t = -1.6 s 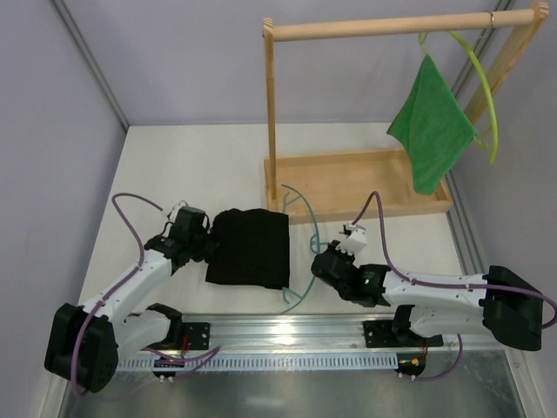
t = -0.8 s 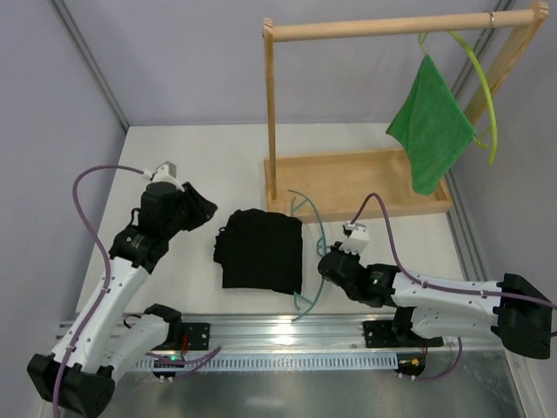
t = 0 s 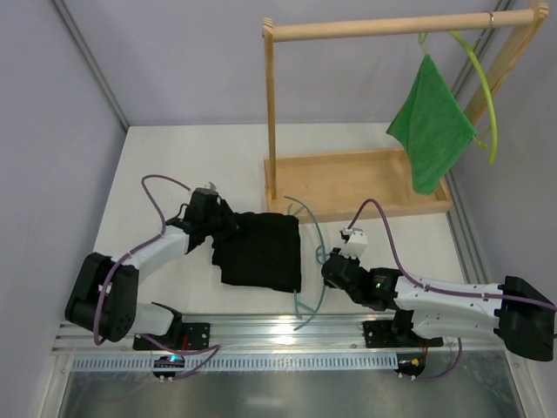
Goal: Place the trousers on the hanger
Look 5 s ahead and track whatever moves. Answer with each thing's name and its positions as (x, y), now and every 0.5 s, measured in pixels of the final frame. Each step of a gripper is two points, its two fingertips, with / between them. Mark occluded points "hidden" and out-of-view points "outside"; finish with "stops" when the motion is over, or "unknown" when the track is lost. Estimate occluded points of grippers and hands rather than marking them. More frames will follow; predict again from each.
black trousers: (259, 251) (256, 254) (255, 256) (255, 254) (254, 251) (271, 244) (282, 245) (286, 249) (285, 243) (281, 245) (282, 247)
teal plastic hanger: (313, 260) (310, 260) (306, 259) (301, 259) (303, 256) (322, 243) (334, 240) (337, 246) (334, 255) stops
robot's left gripper: (238, 231)/(244, 227) (232, 244)/(241, 242) (228, 268)/(234, 266) (228, 267)/(234, 265) (227, 265)/(233, 262) (228, 252)/(235, 249) (247, 267)/(260, 261) (263, 277)/(274, 273) (270, 249)/(270, 249) (262, 251)/(268, 249) (248, 248)/(259, 244)
robot's right gripper: (325, 269)/(327, 269) (316, 277)/(330, 278) (311, 278)/(321, 278) (301, 275)/(310, 274) (304, 272)/(304, 272) (333, 255)/(333, 255) (343, 252)/(343, 252) (346, 262)/(346, 262) (343, 272)/(343, 272) (335, 271)/(335, 271) (339, 272)/(339, 272)

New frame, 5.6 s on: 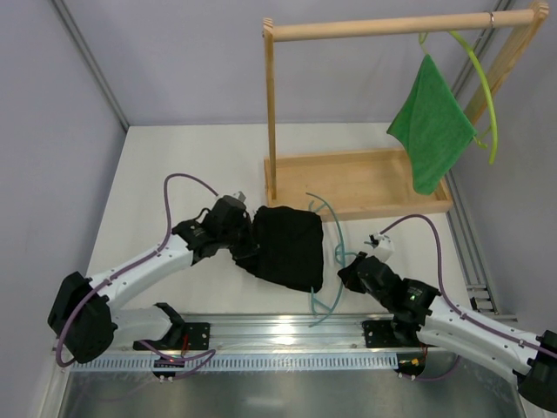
black trousers: (284, 247) (283, 247) (284, 247) (284, 247) (281, 244) (278, 245) (275, 244) (272, 243) (271, 241) (275, 242) (278, 244)
teal plastic hanger: (334, 257) (333, 257) (333, 257) (333, 257) (331, 256) (329, 255) (325, 255) (320, 254) (322, 253) (328, 251) (334, 250)
robot's left gripper: (265, 250)/(265, 250) (260, 241)/(265, 240) (242, 255)/(256, 251) (254, 273)/(269, 268) (265, 252)/(265, 252) (260, 250)/(260, 250) (250, 246)/(250, 246) (249, 242)/(249, 242) (244, 243)/(244, 243) (239, 265)/(240, 265) (220, 250)/(232, 246)
robot's right gripper: (341, 273)/(341, 273) (340, 273)/(340, 273) (340, 273)/(340, 273) (340, 273)/(340, 273) (339, 273)/(340, 273) (335, 271)/(335, 271) (333, 271)/(333, 271) (327, 269)/(327, 269) (330, 270)/(330, 270) (337, 265)/(337, 265) (343, 264)/(343, 264)

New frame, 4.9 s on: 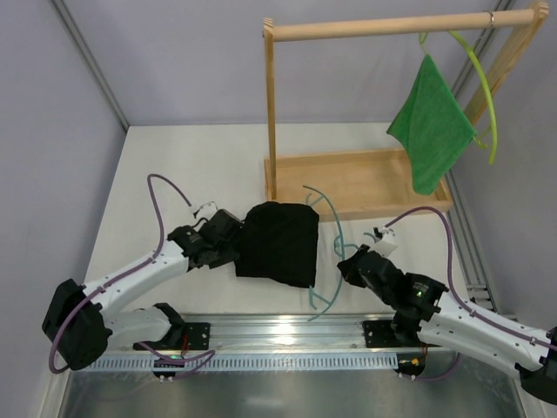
black trousers: (278, 243) (286, 245) (295, 240) (303, 239) (310, 239) (308, 243) (307, 239) (321, 232) (337, 224) (360, 210) (364, 174)
teal plastic hanger: (332, 250) (340, 243) (345, 229) (351, 225) (355, 222) (353, 224) (352, 221) (361, 216) (372, 210) (387, 199) (399, 160)
robot's left gripper: (224, 259)/(235, 254) (259, 238)/(269, 235) (275, 243)/(283, 240) (274, 220)/(290, 215) (309, 197)/(324, 182) (342, 197)/(352, 180) (356, 186)/(356, 186) (364, 180)/(364, 180) (377, 167)/(377, 166) (371, 169)/(375, 157) (316, 180)/(328, 169)
robot's right gripper: (341, 265)/(341, 265) (352, 254)/(352, 254) (354, 240)/(354, 240) (366, 228)/(367, 228) (365, 226)/(365, 226) (359, 226)/(359, 226) (353, 228)/(360, 227) (352, 239)/(363, 237) (367, 230)/(368, 230) (377, 216)/(378, 216) (387, 183)/(389, 182)

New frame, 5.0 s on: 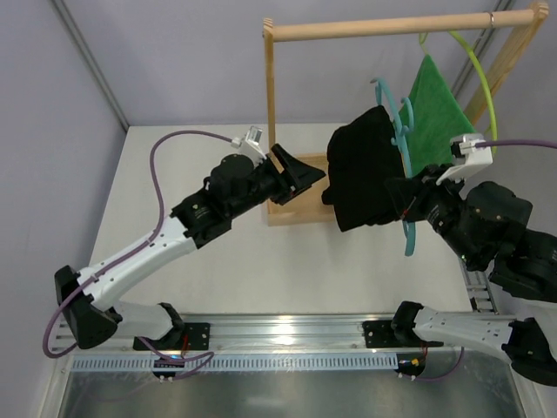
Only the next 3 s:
black trousers: (364, 171) (346, 125) (334, 116) (359, 107) (346, 113) stops
teal plastic hanger: (400, 157) (362, 110) (360, 94) (369, 80) stops
robot's left gripper: (311, 183)/(323, 172) (258, 202)/(273, 195) (259, 218)/(273, 211) (261, 219)/(277, 213) (262, 220)/(285, 213) (221, 196)/(249, 196) (194, 224)/(218, 231)
robot's right gripper: (386, 178)/(388, 178) (347, 121)/(348, 121) (349, 102)/(351, 102) (357, 82)/(359, 83) (350, 87)/(366, 92) (401, 165)/(438, 172) (394, 224)/(425, 226)

